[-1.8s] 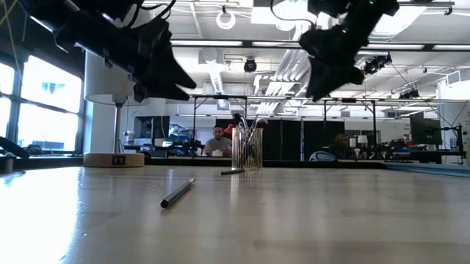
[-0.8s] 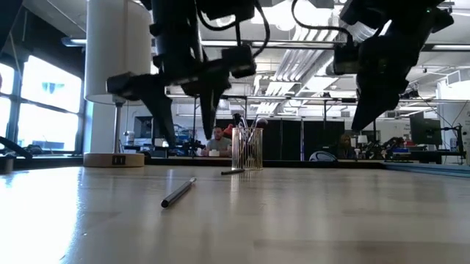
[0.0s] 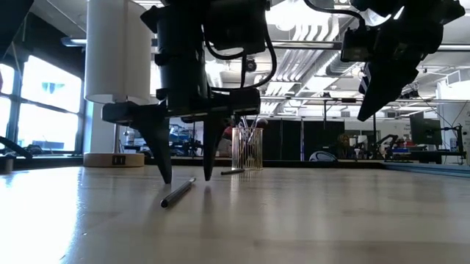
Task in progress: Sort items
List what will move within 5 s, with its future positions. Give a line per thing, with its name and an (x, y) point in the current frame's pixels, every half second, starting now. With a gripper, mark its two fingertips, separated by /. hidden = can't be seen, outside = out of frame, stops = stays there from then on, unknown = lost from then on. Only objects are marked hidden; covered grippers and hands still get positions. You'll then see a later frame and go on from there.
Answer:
black makeup brush with silver ferrule: (178, 193) (168, 182) (142, 166) (227, 127) (260, 100) (269, 85) (265, 102) (259, 116) (254, 130) (250, 139) (250, 139)
robot's left gripper: (173, 187)/(207, 185) (181, 188)/(195, 187) (188, 188)/(188, 188) (238, 125)/(238, 125) (250, 72)/(250, 72) (273, 58)/(273, 58) (268, 82)/(268, 82) (259, 104)/(259, 104) (254, 110)/(260, 108) (260, 86)/(267, 82) (252, 91)/(260, 88)
robot's right gripper: (361, 118)/(360, 120) (360, 118)/(359, 120) (361, 118)/(360, 120) (362, 117)/(361, 119) (343, 111)/(343, 113) (319, 106)/(321, 107) (312, 104)/(314, 105) (312, 104)/(314, 106) (312, 104)/(314, 105) (318, 110)/(319, 112) (357, 132)/(358, 132)

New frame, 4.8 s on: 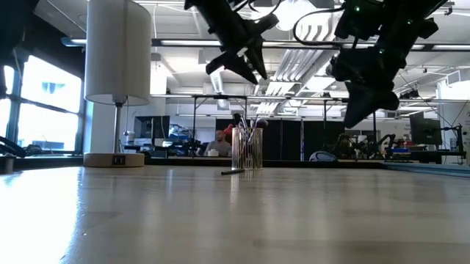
thin black makeup brush: (234, 172) (234, 172) (234, 172) (234, 172) (234, 172) (234, 172) (238, 172) (238, 172) (244, 146) (253, 112) (252, 117)
robot's left gripper: (258, 85)/(266, 80) (253, 115)/(262, 113) (245, 147)/(255, 146) (245, 161)/(254, 162) (244, 159)/(253, 160) (245, 159)/(253, 159) (247, 171)/(255, 171) (255, 174)/(256, 174) (260, 140)/(260, 140) (257, 92)/(257, 92) (252, 79)/(252, 79)
robot's right gripper: (344, 126)/(344, 126) (367, 132)/(367, 132) (367, 117)/(368, 117) stops

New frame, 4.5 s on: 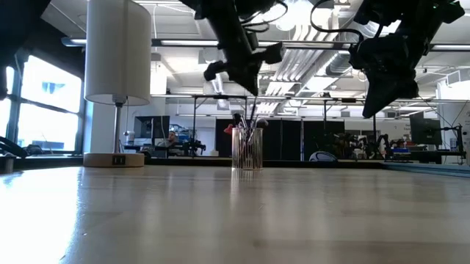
thin black makeup brush: (253, 112) (252, 117) (251, 121) (250, 126) (249, 132) (247, 137) stops
robot's left gripper: (257, 92)/(257, 92) (252, 79)/(252, 79) (249, 85)/(249, 85) (251, 106)/(251, 106) (251, 107)/(260, 105) (284, 56)/(290, 51) (263, 67)/(263, 67) (197, 83)/(197, 83) (144, 84)/(144, 84) (110, 70)/(110, 70) (121, 78)/(121, 78)
robot's right gripper: (365, 117)/(366, 117) (364, 116)/(364, 117) (360, 115)/(361, 115) (355, 112)/(355, 113) (355, 112)/(356, 113) (356, 112)/(357, 112) (363, 112)/(363, 113) (360, 110)/(360, 111) (356, 111)/(356, 111) stops

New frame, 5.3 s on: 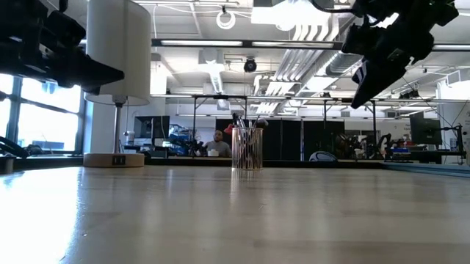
robot's right gripper: (352, 107)/(352, 108) (343, 97)/(343, 97) (373, 103)/(373, 103) (390, 72)/(390, 72) (395, 77)/(395, 77) stops

